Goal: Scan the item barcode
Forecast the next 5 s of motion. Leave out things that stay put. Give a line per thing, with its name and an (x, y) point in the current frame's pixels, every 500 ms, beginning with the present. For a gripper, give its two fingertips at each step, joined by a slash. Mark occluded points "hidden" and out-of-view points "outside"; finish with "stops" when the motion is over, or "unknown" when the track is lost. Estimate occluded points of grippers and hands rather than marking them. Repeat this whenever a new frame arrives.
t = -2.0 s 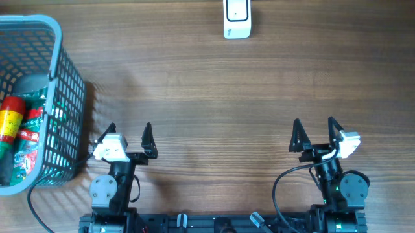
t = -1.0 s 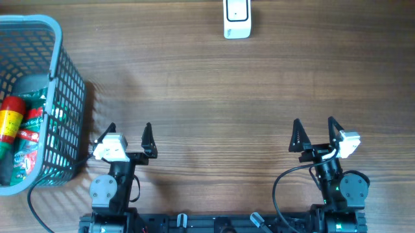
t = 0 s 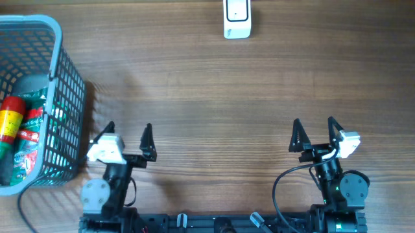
jar with green lid: hidden hidden hidden hidden hidden hidden hidden hidden (27, 84) (104, 52) (164, 78)
robot's left gripper: (113, 122)/(148, 124) (105, 112)/(144, 113) (126, 117)/(161, 122) (83, 88)/(124, 77) (19, 102)/(37, 66) (43, 119)/(57, 88) (60, 128)/(74, 102) (63, 125)/(71, 110) (19, 95)/(28, 73) (95, 68)/(116, 55) (179, 91)/(199, 87)

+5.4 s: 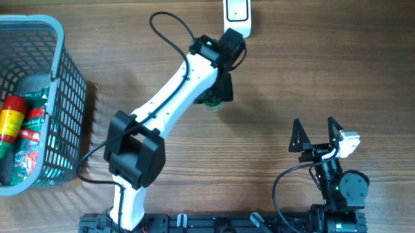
jar with green lid: (213, 98) (214, 107) (214, 111) stops
robot's left gripper: (204, 100)/(223, 99) (206, 116)/(224, 114) (200, 119)/(229, 114) (180, 90)/(215, 82) (59, 59)/(99, 31) (3, 116)/(20, 73) (18, 117)/(34, 79) (25, 151)/(30, 115) (50, 172)/(52, 141) (52, 173)/(52, 142) (42, 172)/(43, 141)

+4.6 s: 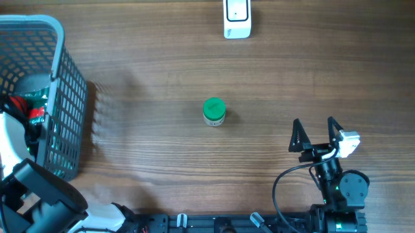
small pink tissue pack: hidden hidden hidden hidden hidden (82, 50) (112, 59) hidden hidden hidden hidden
robot's left gripper: (50, 174)/(51, 142) (43, 173)/(44, 142) (47, 166)/(47, 153) (35, 152)/(36, 137) (16, 127)/(17, 109) (46, 63)/(53, 47) (132, 86)/(147, 79) (162, 116)/(177, 111) (165, 123)/(180, 118) (183, 138)/(198, 136) (185, 142)/(200, 140)

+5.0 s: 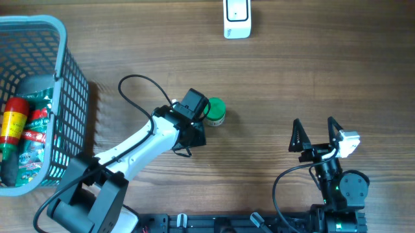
teal wipes packet: hidden hidden hidden hidden hidden hidden (39, 131) (54, 115) (128, 104) (202, 92) (259, 90)
red sauce bottle with yellow label: (13, 127) (13, 127) hidden hidden (13, 127) hidden hidden hidden hidden hidden (23, 130)
red Nescafe sachet: (37, 137) (37, 137) hidden (37, 137) (37, 137) hidden hidden (41, 137) (44, 138) (46, 138) (49, 138)
green glove package: (36, 137) (36, 137) hidden (36, 137) (36, 137) (36, 137) (37, 137) (40, 137) (43, 136) (47, 136) (49, 136)
robot's left gripper: (185, 142)/(200, 140) (165, 115)/(198, 111) (51, 75)/(81, 43) (16, 150)/(29, 113) (54, 164)/(69, 141) (60, 155)/(60, 154) (34, 123)/(34, 123) (28, 107)/(28, 106) (48, 90)/(48, 90) (170, 60)/(171, 60) (262, 90)/(262, 90)

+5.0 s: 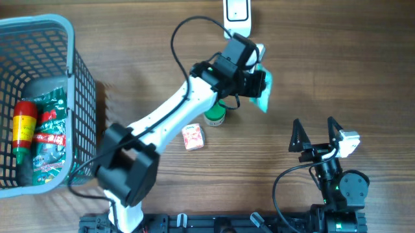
jar with green lid: (214, 111) (207, 112) (203, 112) stops
teal wipes packet: (261, 88) (228, 116) (232, 113) stops
red sauce bottle with yellow label: (23, 130) (23, 130) (23, 130) (23, 130) (23, 130) (23, 130) (23, 130) (23, 130) (24, 130) (27, 126) (29, 118)
robot's left gripper: (264, 86)/(264, 86) (226, 110)/(237, 109) (228, 74)/(264, 73) (201, 48)/(243, 48) (152, 42)/(199, 36) (108, 41)/(157, 26) outside (4, 100)/(37, 85) outside/(33, 119) (21, 123)/(52, 117) (26, 116)/(41, 110)

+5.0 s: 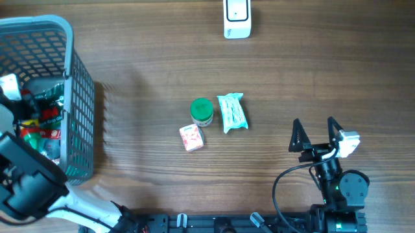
red sauce bottle with yellow label: (29, 118) (36, 48) (135, 59) (161, 86) (179, 92) stops
red Nescafe sachet: (45, 134) (45, 134) (45, 134) (45, 134) (45, 134) (45, 134) (45, 134) hidden hidden (42, 127) (23, 100)
robot's left gripper: (23, 114)/(39, 108) (18, 32)/(42, 31) (135, 48)/(153, 51) (152, 78)/(167, 80) (167, 84)/(186, 85) (167, 66)/(198, 65) (46, 33)/(86, 8) (9, 130)/(17, 94) (41, 145)/(49, 119) (51, 140)/(51, 139) (3, 100)/(3, 100)

